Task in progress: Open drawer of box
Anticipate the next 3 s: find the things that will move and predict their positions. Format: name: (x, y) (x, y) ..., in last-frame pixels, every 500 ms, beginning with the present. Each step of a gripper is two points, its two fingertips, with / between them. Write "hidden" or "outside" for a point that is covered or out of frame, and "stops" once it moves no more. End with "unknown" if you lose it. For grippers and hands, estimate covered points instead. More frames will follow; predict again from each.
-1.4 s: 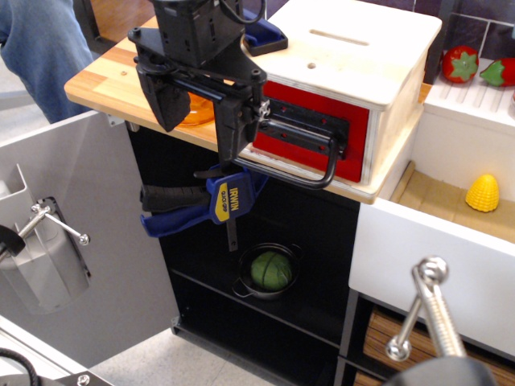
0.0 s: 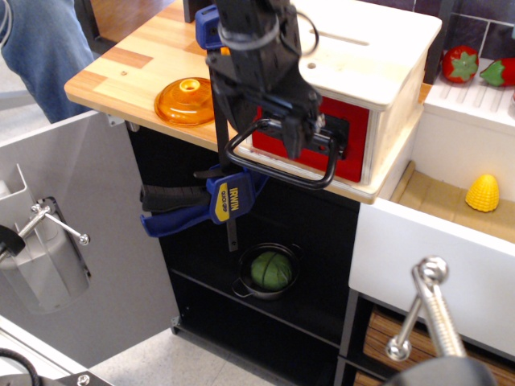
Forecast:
red wooden drawer with black handle: (304, 131) (304, 131) (301, 136) (291, 147) (286, 154) (281, 161) (278, 165)
black robot gripper: (241, 133)/(294, 158) (249, 146)/(302, 170) (248, 162)/(300, 186) (232, 184)/(283, 210) (214, 201)/(266, 229) (194, 217)/(247, 247) (183, 226)/(237, 258)

